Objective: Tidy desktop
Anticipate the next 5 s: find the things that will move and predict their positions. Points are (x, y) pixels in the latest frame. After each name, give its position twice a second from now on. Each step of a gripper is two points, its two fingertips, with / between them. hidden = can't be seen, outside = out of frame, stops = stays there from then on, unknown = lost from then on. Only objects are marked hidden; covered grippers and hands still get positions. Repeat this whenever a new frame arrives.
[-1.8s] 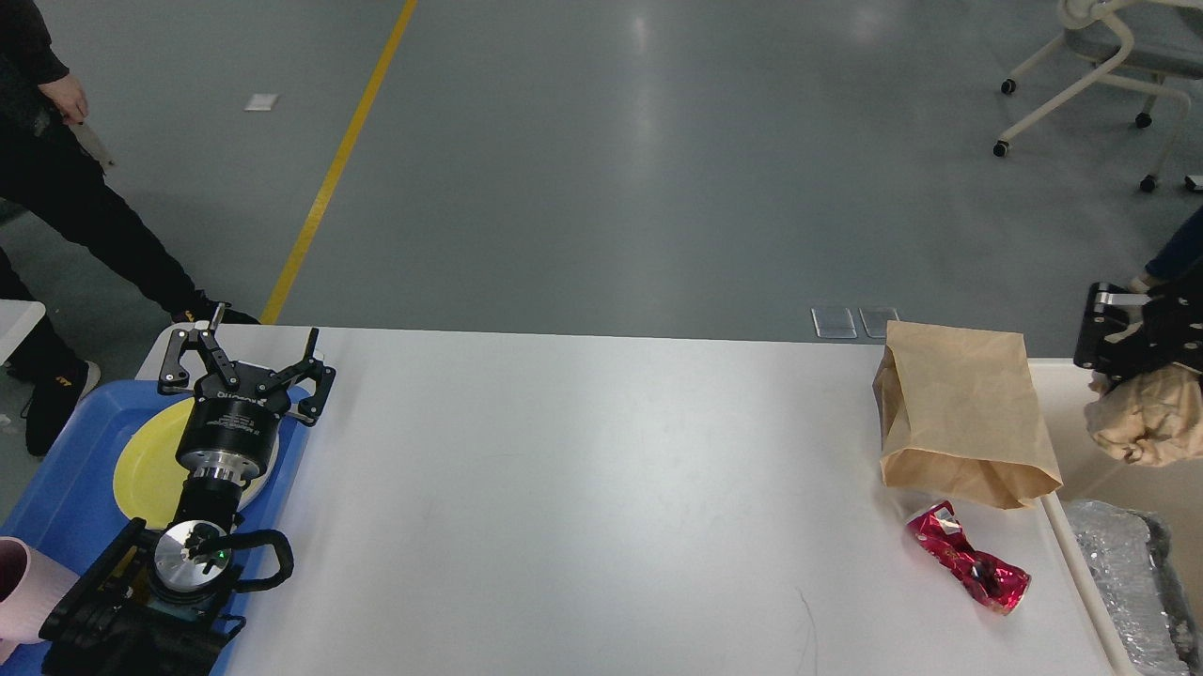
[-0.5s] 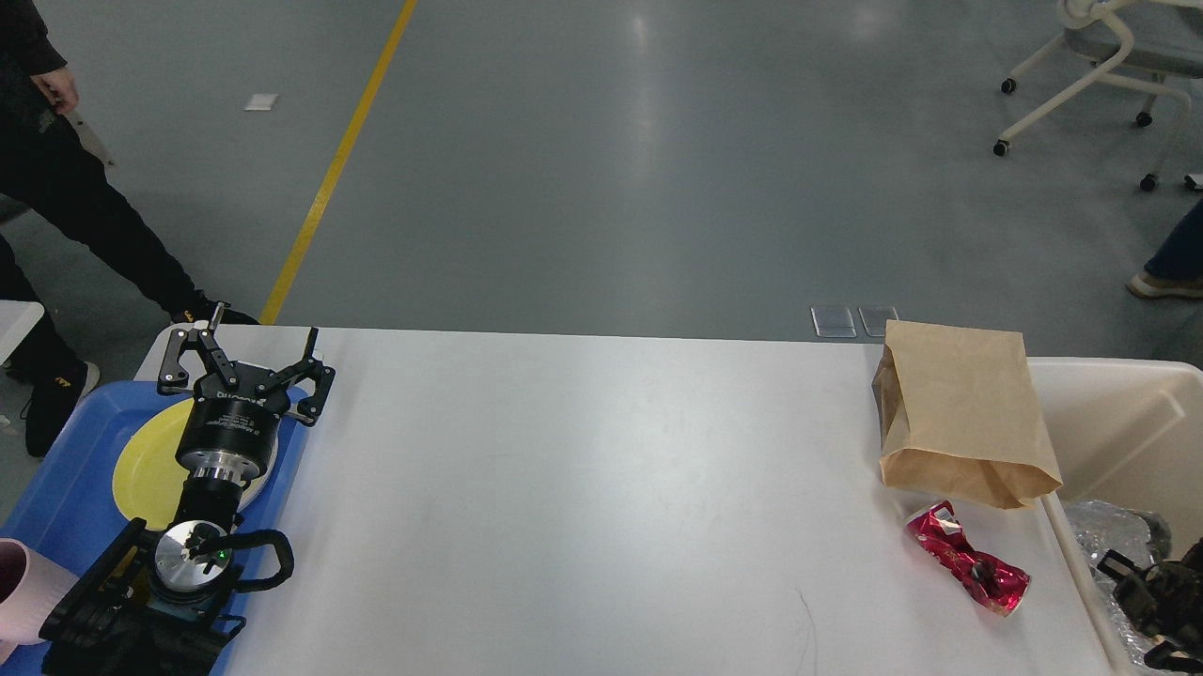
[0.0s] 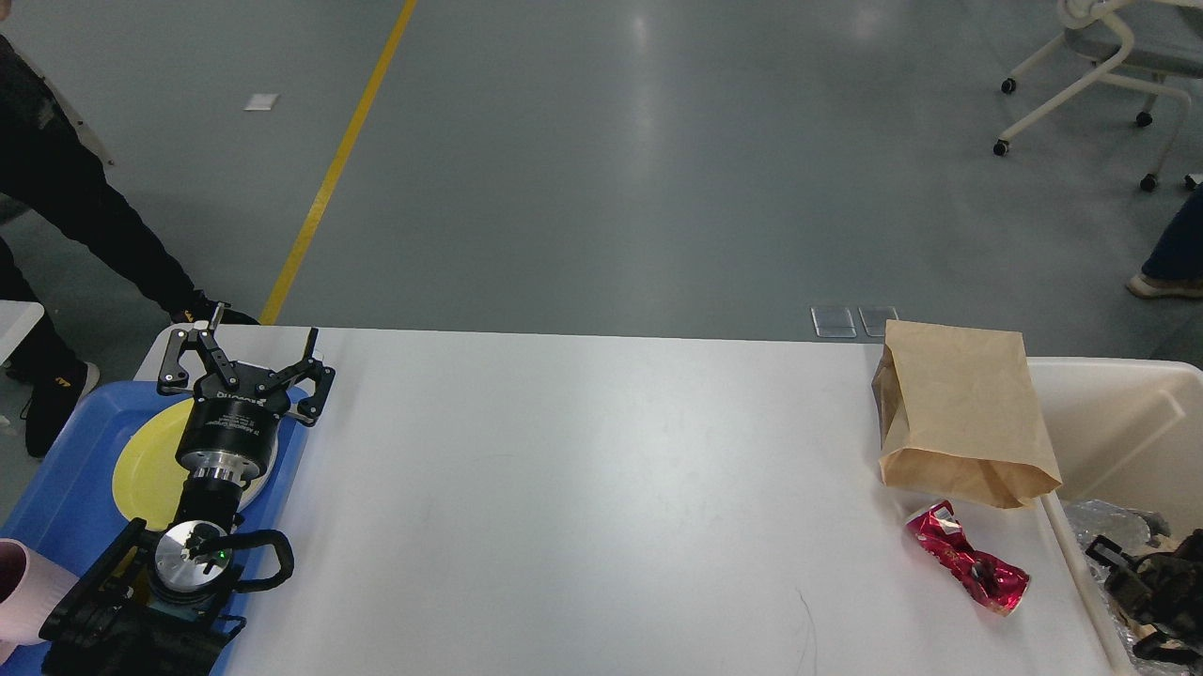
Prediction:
crushed red can: (968, 558) (968, 558) (968, 558) (968, 558) (968, 558) (968, 558) (968, 558) (964, 549) (957, 547) (961, 560) (981, 497)
robot's right gripper: (1115, 560)/(1198, 613) (1138, 516)/outside (1016, 403)/(1125, 413) (942, 373)/(1067, 378) (895, 376)/(1009, 384) (944, 469)/(1041, 458) (967, 557)/(1047, 546) (949, 579)/(1025, 571) (959, 570)/(963, 570) (951, 577)/(951, 577) (963, 500)/(963, 500)

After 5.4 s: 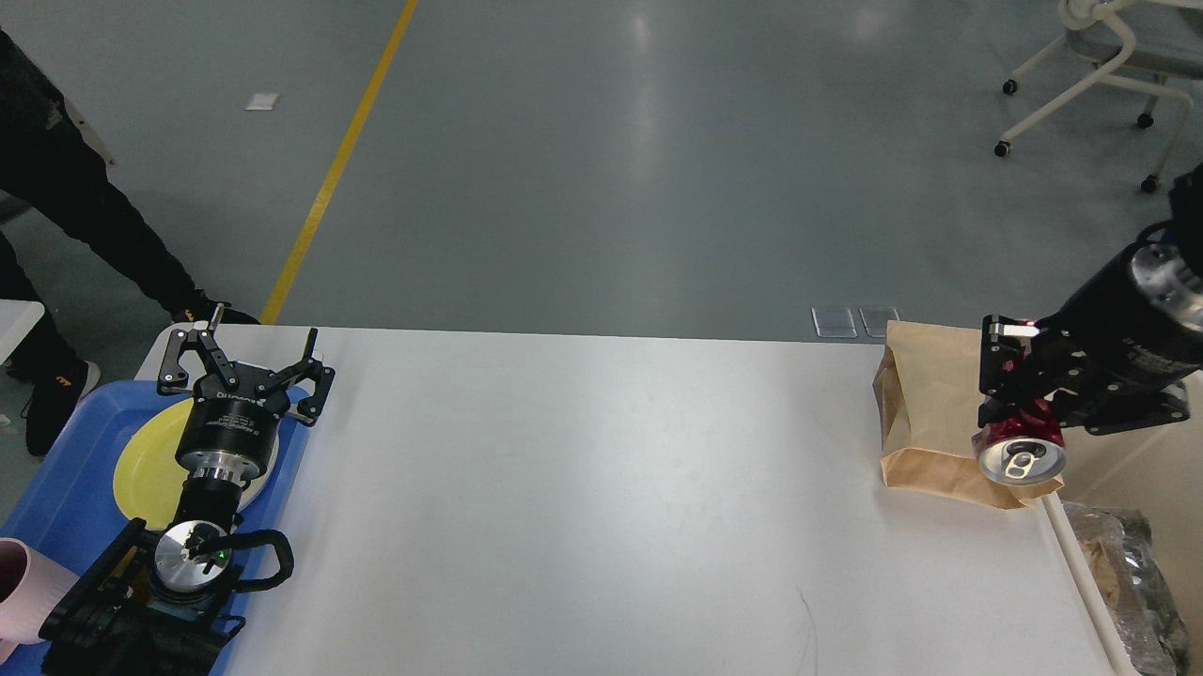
crushed red can: (1017, 421) (1118, 389) (1197, 498) (1188, 584) (1198, 586) (1139, 614) stops
robot's right gripper: (991, 438)/(991, 438) (1108, 404)/(1108, 404) outside outside (1141, 584)/outside (1145, 570)/outside (1146, 521)/outside (1131, 400)/outside (961, 340)/(1074, 346) (917, 381)/(1030, 379) (875, 389)/(960, 389)

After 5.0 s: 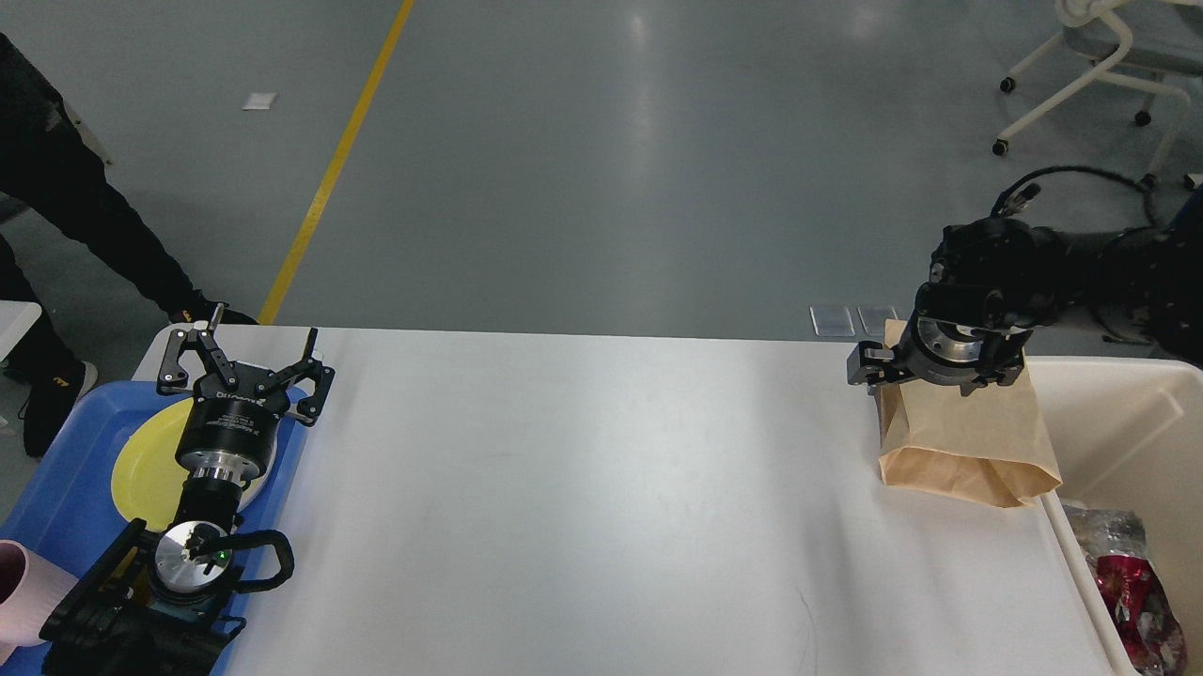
brown paper bag: (964, 413) (964, 413) (964, 420) (959, 426) (957, 421) (899, 386) (945, 361) (1154, 338) (1195, 515) (1171, 526) (1153, 526)
robot's right gripper: (876, 389)/(961, 389) (881, 413)/(954, 411) (924, 455)/(937, 455) (913, 472)/(913, 472) (923, 453)/(923, 453) (906, 400)/(906, 400) (934, 378)/(934, 378) (1154, 343)/(1154, 343) outside (1155, 552)/(1155, 552) (1111, 527)/(1193, 578)

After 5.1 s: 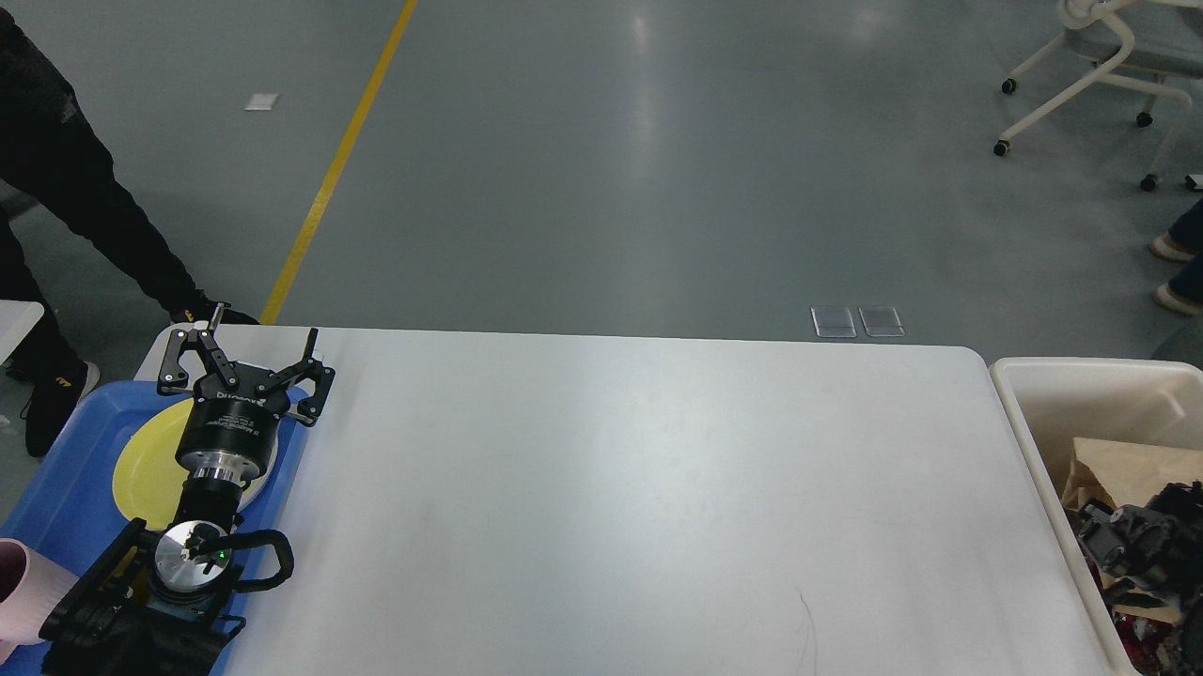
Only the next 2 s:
robot's right gripper: (1111, 525)/(1193, 577) (1131, 481)/(1201, 542) (1145, 339)/(1149, 415) (1021, 242)/(950, 295) (1045, 317)/(963, 352)

